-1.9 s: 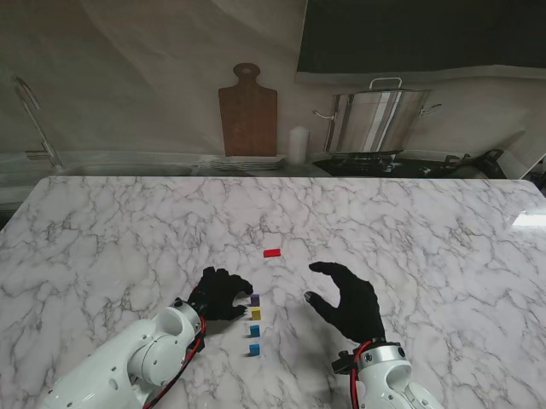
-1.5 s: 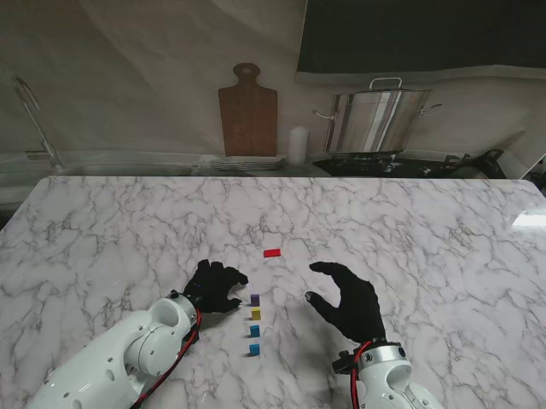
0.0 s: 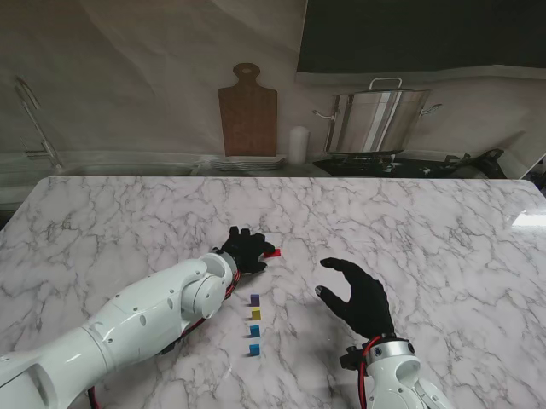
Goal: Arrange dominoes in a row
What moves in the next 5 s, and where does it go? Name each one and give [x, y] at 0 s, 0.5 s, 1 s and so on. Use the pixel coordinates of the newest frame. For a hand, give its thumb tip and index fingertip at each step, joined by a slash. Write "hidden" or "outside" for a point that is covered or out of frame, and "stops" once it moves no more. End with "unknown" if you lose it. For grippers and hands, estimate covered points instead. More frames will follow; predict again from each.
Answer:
red domino: [272, 253] [254, 262] [242, 268] stops
left hand: [266, 265]/[273, 251] [249, 268]/[254, 258] [242, 272]/[247, 261] [244, 275]/[251, 260] [242, 275]/[250, 261] [241, 276]/[250, 262] [240, 276]/[250, 263] [241, 275]/[249, 264] [242, 273]/[248, 264] [244, 271]/[246, 263] [242, 270]/[242, 260]

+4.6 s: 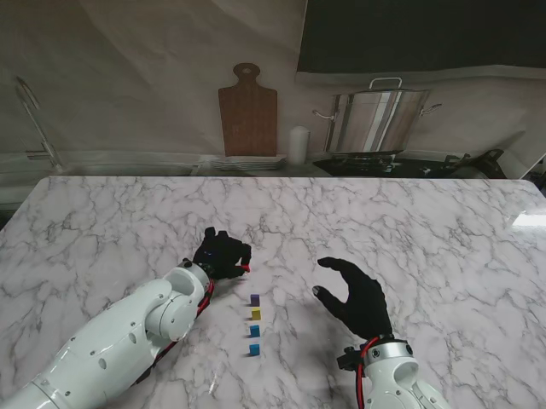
red domino: [244, 268] [241, 267] [240, 268] [246, 271] [253, 278] [257, 282] [256, 282] [257, 283] stops
left hand: [244, 271]/[246, 263] [242, 269]/[242, 260] [239, 268]/[240, 259] [246, 273]/[244, 263] [254, 281]/[250, 270] [257, 283]/[254, 273] [256, 284]/[253, 273] [257, 285]/[254, 274] [256, 287]/[254, 276] stops

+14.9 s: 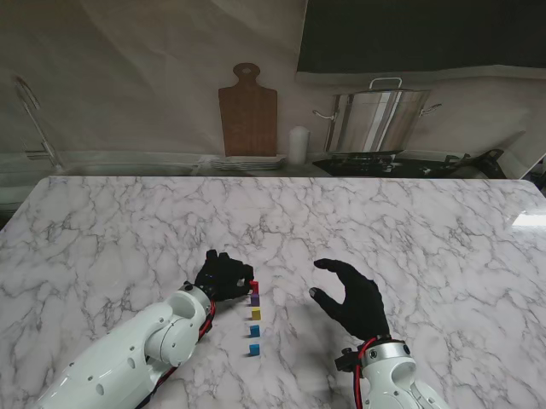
left hand: [252, 291]/[251, 279] [251, 291]/[251, 280] [251, 293]/[251, 281] [243, 291]/[245, 276] [222, 288]/[223, 271] [209, 292]/[211, 273] [206, 296]/[211, 276] [202, 296]/[213, 276] [203, 294]/[212, 283] [211, 293]/[212, 284] [212, 293]/[212, 285]

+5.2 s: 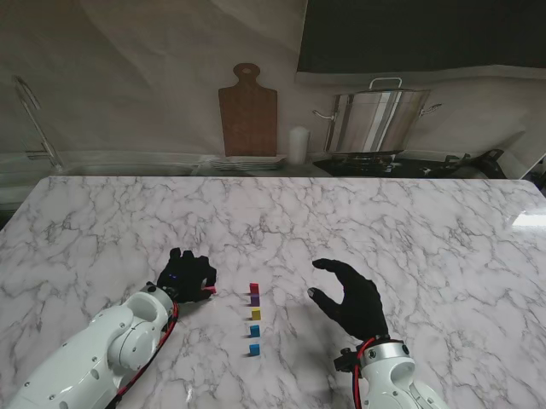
pink domino: [208, 290] [216, 283] [221, 276] [232, 266] [246, 265] [254, 267] [256, 271] [255, 274] stops
left hand: [212, 293]/[212, 285] [219, 286]/[217, 276] [225, 280]/[223, 268] [237, 271]/[233, 258] [249, 270]/[247, 257] [257, 271]/[255, 259] [258, 274]/[256, 262] [258, 277]/[256, 265] [257, 279]/[255, 267] stops

